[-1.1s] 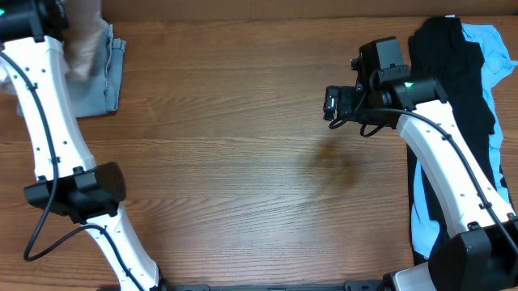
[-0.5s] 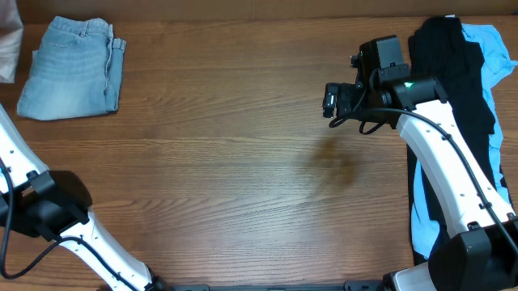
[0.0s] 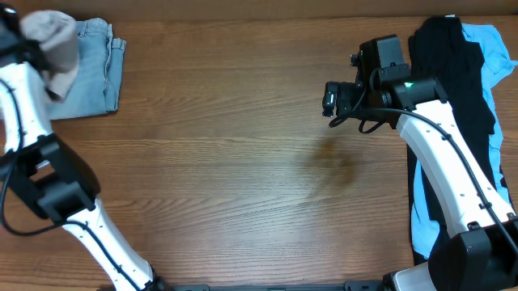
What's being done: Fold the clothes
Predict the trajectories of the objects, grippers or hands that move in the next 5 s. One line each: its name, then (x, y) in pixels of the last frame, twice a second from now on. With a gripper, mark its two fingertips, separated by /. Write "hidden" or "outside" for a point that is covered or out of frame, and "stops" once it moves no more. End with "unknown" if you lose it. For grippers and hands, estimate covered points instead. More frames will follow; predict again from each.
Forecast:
folded beige shorts: (36, 61) (58, 73) (60, 74) (64, 72) (67, 75) stops
robot's left gripper: (19, 60)/(21, 60) (94, 69)/(127, 71) (67, 43)/(108, 31) (46, 71)/(81, 55) (53, 86)/(87, 70) (2, 43)/(51, 19) (19, 51)/(68, 28) stops
robot's right gripper: (324, 103)/(364, 107) (324, 100)/(363, 104) (324, 103)/(364, 107) (324, 103)/(364, 107) (324, 102)/(364, 106) (354, 67)/(405, 70) (397, 128)/(455, 129) (390, 107)/(447, 108) (359, 135)/(402, 129) (353, 170)/(392, 163) (354, 170)/(392, 162)

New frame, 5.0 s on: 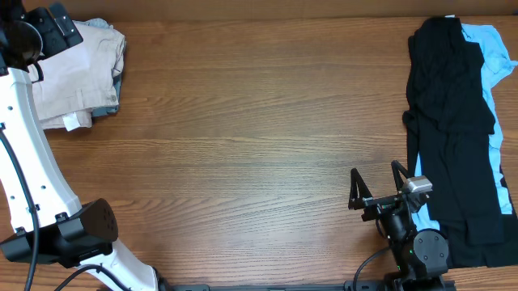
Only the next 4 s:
robot's left gripper: (20, 52)/(68, 28) (20, 52)/(68, 28) (73, 65)/(125, 49) (130, 140)/(174, 134) (145, 170)/(186, 170) (141, 171)/(184, 172) stops

